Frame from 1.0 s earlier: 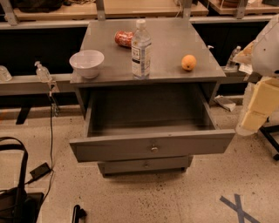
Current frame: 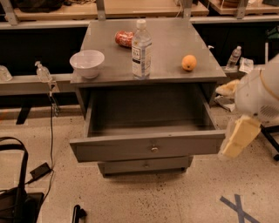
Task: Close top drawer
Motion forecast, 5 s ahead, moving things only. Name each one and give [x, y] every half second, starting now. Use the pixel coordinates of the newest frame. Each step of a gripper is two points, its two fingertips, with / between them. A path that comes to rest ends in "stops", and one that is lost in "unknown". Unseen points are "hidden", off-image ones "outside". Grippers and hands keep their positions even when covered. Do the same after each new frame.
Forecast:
gray drawer with knob: [151, 123] [151, 123] [151, 123] [151, 123] [151, 123] [151, 123] [151, 123] [151, 123] [150, 120] [150, 118] [150, 115]
robot gripper with yellow fingers: [216, 91]/[222, 157] [206, 102]/[210, 162] [197, 113]/[197, 167] [189, 125]/[187, 169] [184, 136]/[184, 163] [179, 148]/[180, 157] [176, 151]/[176, 154] [174, 150]/[173, 153] [172, 144]/[172, 147] [173, 141]/[173, 144] [173, 137]/[172, 140]

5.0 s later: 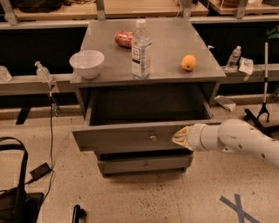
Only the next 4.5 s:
gray drawer with knob: [150, 115] [149, 113] [149, 110] [149, 108] [148, 106] [148, 104] [148, 101] stops
robot gripper with yellow fingers: [173, 137]/[172, 140] [171, 133]/[171, 136] [170, 129]/[170, 132] [169, 126]/[168, 129] [167, 123]/[167, 126] [167, 120]/[167, 123] [167, 117]/[167, 120] [166, 115]/[166, 118] [166, 115]/[166, 118] [166, 120]/[166, 123]

